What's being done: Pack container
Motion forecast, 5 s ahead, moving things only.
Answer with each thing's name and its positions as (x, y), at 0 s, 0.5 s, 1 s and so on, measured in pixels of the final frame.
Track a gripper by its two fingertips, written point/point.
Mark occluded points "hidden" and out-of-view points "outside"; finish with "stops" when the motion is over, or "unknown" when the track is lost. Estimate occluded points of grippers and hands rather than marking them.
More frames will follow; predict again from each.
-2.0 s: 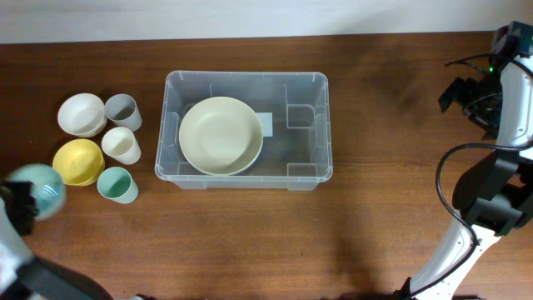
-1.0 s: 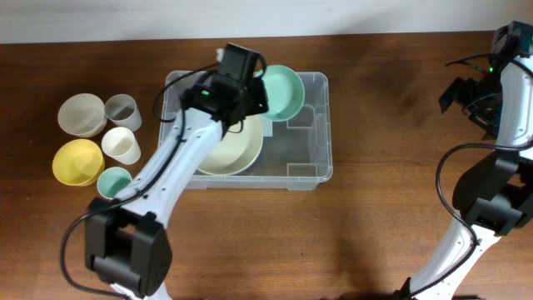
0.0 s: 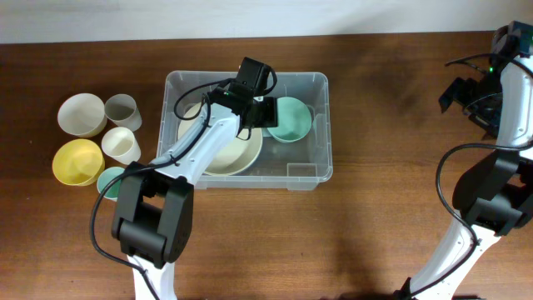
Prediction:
yellow bowl: (78, 163) (78, 163) (78, 163) (80, 163) (80, 163) (72, 173) (155, 70) (284, 77) (284, 101) (283, 118) (283, 118)
robot's left gripper: (252, 114)/(276, 113) (138, 75)/(178, 56) (47, 188)/(61, 148) (73, 210)/(81, 178) (79, 203)/(83, 187) (68, 195)/(68, 195) (66, 56)/(66, 56) (259, 80)/(259, 80) (264, 103)/(264, 103) (257, 112)/(274, 111) (165, 49)/(208, 36)

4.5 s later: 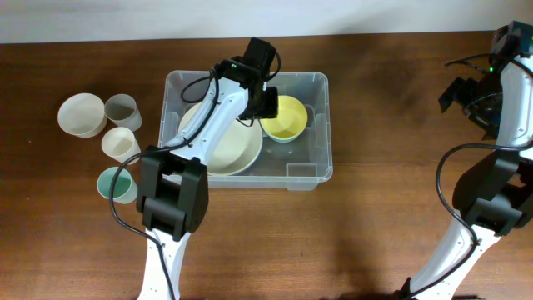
white bowl: (82, 115) (82, 115) (82, 115) (84, 115) (85, 115) (81, 126) (30, 63) (241, 57) (295, 104) (290, 108) (285, 112)
robot's left gripper: (257, 112)/(274, 111) (165, 49)/(208, 36) (25, 144)/(45, 105) (53, 164)/(69, 130) (59, 161)/(78, 129) (73, 145)/(73, 145) (23, 81)/(23, 81) (247, 65)/(247, 65) (277, 104)/(277, 104) (273, 110)/(273, 110) (256, 106)/(274, 107)

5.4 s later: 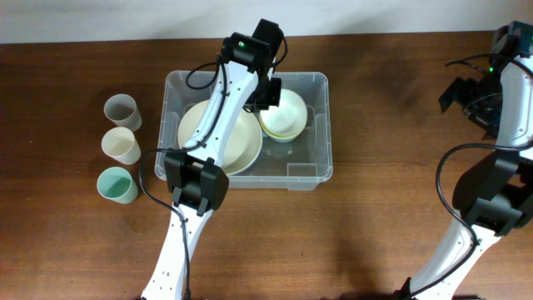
grey cup: (123, 112) (123, 112) (123, 112) (123, 112) (123, 112) (123, 112) (117, 107) (112, 95) (214, 75) (274, 108) (284, 137)
robot's left gripper: (265, 107)/(266, 107) (264, 109)/(264, 109) (236, 91)/(271, 92) (103, 64)/(145, 43) (83, 112)/(116, 87) (87, 120)/(120, 99) (99, 129)/(128, 112) (94, 100)/(94, 100) (190, 53)/(191, 53) (276, 110)/(277, 111) (277, 128)/(278, 129)

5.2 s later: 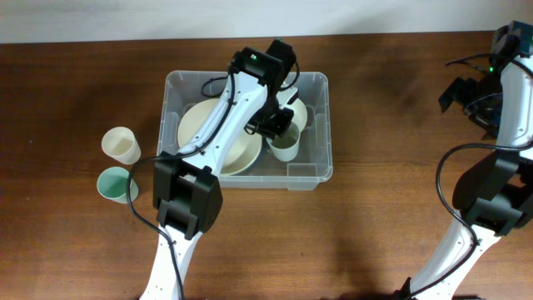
grey cup: (283, 142) (282, 152) (276, 146) (272, 140) (278, 149) (285, 158) stops
cream cup: (122, 145) (122, 145) (122, 145) (122, 145) (122, 145) (122, 145) (122, 145) (122, 145) (122, 145) (122, 147) (120, 97)
robot's left gripper: (275, 137)/(276, 138) (273, 141)/(277, 142) (259, 134)/(263, 135) (253, 130)/(258, 131) (257, 129)/(261, 130) (258, 122)/(263, 123) (202, 82)/(245, 84) (89, 95)/(129, 72) (99, 156)/(133, 131) (100, 172)/(131, 147) (112, 151)/(112, 151)

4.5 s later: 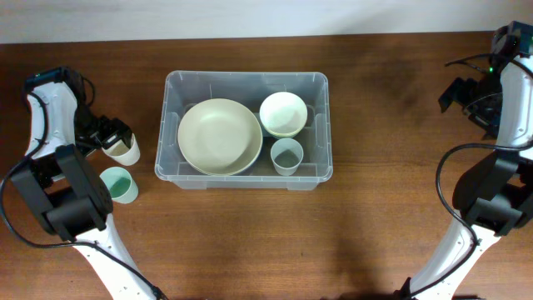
cream cup: (122, 147) (120, 97) (118, 47) (265, 90) (281, 126) (282, 135) (283, 143) (284, 147) (286, 152) stops
robot's left gripper: (100, 172)/(131, 147) (112, 151)/(112, 151) (114, 54)/(114, 54) (260, 99)/(260, 99) (268, 123)/(269, 123) (268, 133)/(268, 134) (268, 137)/(272, 138) (244, 126)/(282, 138) (139, 105)/(186, 95) (68, 196)/(103, 156) (85, 226)/(103, 186)

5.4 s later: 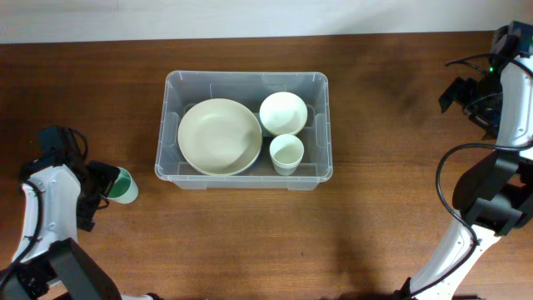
teal cup: (117, 185) (99, 159) (80, 134) (156, 114) (270, 108) (279, 132) (285, 141) (285, 144) (286, 150) stops
robot's left gripper: (91, 223)/(110, 184) (105, 217)/(118, 195) (86, 171)/(86, 171) (93, 68)/(93, 68) (259, 106)/(259, 106) (266, 123)/(266, 123) (275, 130)/(275, 130) (263, 128)/(285, 137) (240, 128)/(278, 143) (200, 134)/(245, 147) (200, 134)/(245, 148)

